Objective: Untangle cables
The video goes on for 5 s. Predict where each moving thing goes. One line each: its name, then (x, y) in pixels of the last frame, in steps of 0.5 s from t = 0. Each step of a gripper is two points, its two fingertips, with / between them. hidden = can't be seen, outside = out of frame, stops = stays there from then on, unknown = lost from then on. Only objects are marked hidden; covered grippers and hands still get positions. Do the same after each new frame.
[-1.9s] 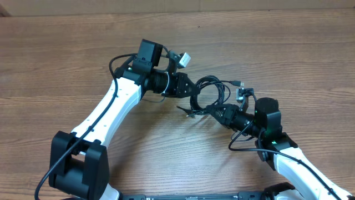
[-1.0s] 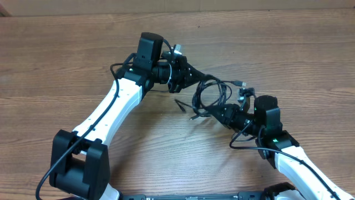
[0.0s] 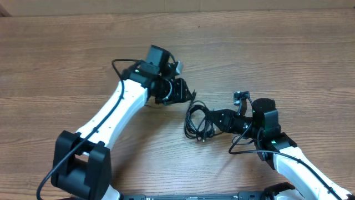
black cable bundle: (199, 121) (205, 125) (209, 128) (209, 128) (199, 128) (192, 109) (193, 109) (193, 109) (192, 107) (184, 99) (171, 100)
robot's left gripper: (184, 99)/(192, 97) (184, 102)/(193, 102) (181, 112)/(193, 112) (186, 133)/(197, 132) (182, 131)/(182, 131) (182, 102)/(182, 102) (187, 100)/(188, 100) (189, 99)/(189, 99) (198, 102)/(198, 102) (182, 86)/(182, 86) (177, 86)/(179, 86)
robot's right gripper: (208, 115)/(209, 115) (206, 110)/(213, 112) (222, 102)/(235, 109) (226, 100)/(243, 109) (227, 107)/(243, 117) (215, 111)/(229, 113) (214, 103)/(222, 111) (206, 97)/(211, 105) (206, 101)/(206, 102) (212, 106)/(212, 106) (213, 95)/(215, 96)

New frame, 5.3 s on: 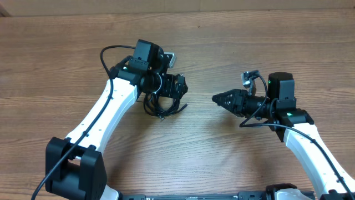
black cable bundle: (164, 100) (164, 100) (164, 100) (164, 100) (164, 100) (175, 91) (185, 81) (188, 79) (189, 79) (199, 86) (209, 92)
robot's left gripper: (164, 86)/(187, 89) (143, 103)/(164, 91) (142, 111)/(145, 107) (143, 105)/(149, 98) (148, 99)/(165, 96) (157, 99)/(157, 99) (176, 79)/(176, 79) (174, 81)/(174, 81) (175, 83)/(175, 83) (186, 90)/(186, 90) (204, 100)/(204, 100)
robot's right gripper: (214, 98)/(218, 101) (217, 98)/(222, 102) (219, 99)/(225, 103) (219, 99)/(225, 103) (219, 99)/(226, 104) (219, 104)/(226, 109) (207, 108)/(211, 110) (181, 107)/(187, 109) (187, 103)/(187, 103) (198, 94)/(198, 94) (213, 95)/(215, 96)

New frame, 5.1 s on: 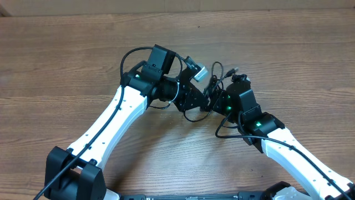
black cable bundle: (211, 93) (207, 99) (204, 106) (204, 106) (204, 106) (204, 106) (196, 105) (187, 99) (187, 90) (188, 81) (195, 77)
robot's left gripper: (208, 102)/(208, 102) (197, 93)/(197, 93) (180, 74)/(180, 74) (170, 91)/(193, 90) (178, 108)/(190, 106) (186, 108)/(192, 107) (187, 108)/(187, 108) (178, 91)/(178, 91) (187, 82)/(187, 82) (185, 74)/(185, 74) (198, 65)/(198, 65)
robot's right gripper: (213, 94)/(216, 96) (206, 99)/(221, 107) (215, 100)/(232, 113) (214, 99)/(234, 113) (214, 99)/(234, 113) (214, 99)/(234, 113) (214, 99)/(234, 113) (211, 101)/(231, 113) (202, 106)/(221, 117) (204, 100)/(224, 109) (197, 88)/(214, 98)

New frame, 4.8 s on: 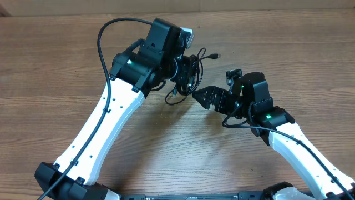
black cable bundle: (189, 76) (202, 78) (184, 93) (180, 95) (180, 95) (180, 95) (180, 97) (174, 90) (179, 92) (182, 93) (187, 91)
robot's left gripper: (187, 67)/(188, 67) (208, 68)/(208, 68) (182, 55)/(184, 56) (148, 75)/(175, 66) (163, 98)/(173, 92) (164, 104)/(173, 99) (168, 105)/(168, 105) (162, 92)/(162, 92) (168, 91)/(168, 91) (174, 93)/(174, 93) (179, 94)/(179, 93)
robot's right gripper: (195, 94)/(212, 100) (203, 83)/(218, 95) (218, 88)/(237, 102) (218, 98)/(240, 109) (219, 101)/(241, 112) (218, 103)/(240, 114) (218, 103)/(240, 114) (216, 104)/(237, 114) (195, 101)/(212, 111) (193, 95)/(199, 111) (193, 94)/(196, 105)

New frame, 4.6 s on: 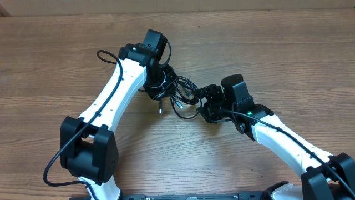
black cable bundle: (183, 94) (188, 90) (194, 87) (200, 90) (206, 93) (206, 95) (197, 97) (192, 92) (192, 86) (188, 81) (186, 90)
robot's left gripper: (174, 93)/(174, 93) (182, 92)/(182, 92) (182, 93)/(183, 93) (173, 94)/(175, 93) (159, 93)/(165, 91) (152, 89)/(178, 85) (185, 89)/(199, 95) (178, 88)/(184, 89) (173, 83)/(178, 83) (171, 84)/(183, 83) (166, 84)/(190, 80)
robot's right gripper: (193, 93)/(198, 108) (193, 96)/(195, 103) (198, 96)/(198, 96) (203, 91)/(203, 91) (210, 91)/(211, 91) (210, 93)/(210, 93) (199, 89)/(199, 89) (210, 91)/(210, 91) (238, 108)/(240, 109) (222, 98)/(233, 104) (214, 104)/(234, 115)

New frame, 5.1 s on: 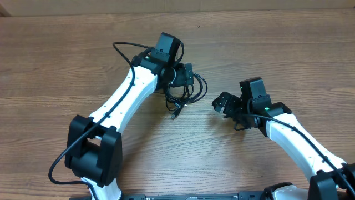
black cable bundle: (186, 90) (181, 87) (177, 84) (173, 82) (173, 82) (180, 82) (192, 80) (188, 75) (190, 76) (196, 78) (201, 82)
robot's left gripper: (168, 82)/(192, 78) (192, 86)/(213, 91) (196, 92)/(208, 96) (201, 93)/(203, 94) (200, 92)/(204, 95) (200, 95)/(200, 95) (197, 61)/(197, 61) (191, 61)/(191, 61) (193, 61)/(194, 61) (201, 63)/(201, 63) (202, 66)/(202, 66)
robot's right gripper: (215, 104)/(236, 116) (247, 108)/(265, 127) (247, 108)/(265, 127) (247, 114)/(266, 133) (247, 114)/(266, 133) (247, 114)/(266, 133) (247, 114)/(266, 133) (247, 111)/(265, 130) (247, 111)/(265, 129) (229, 99)/(243, 116) (212, 93)/(220, 100)

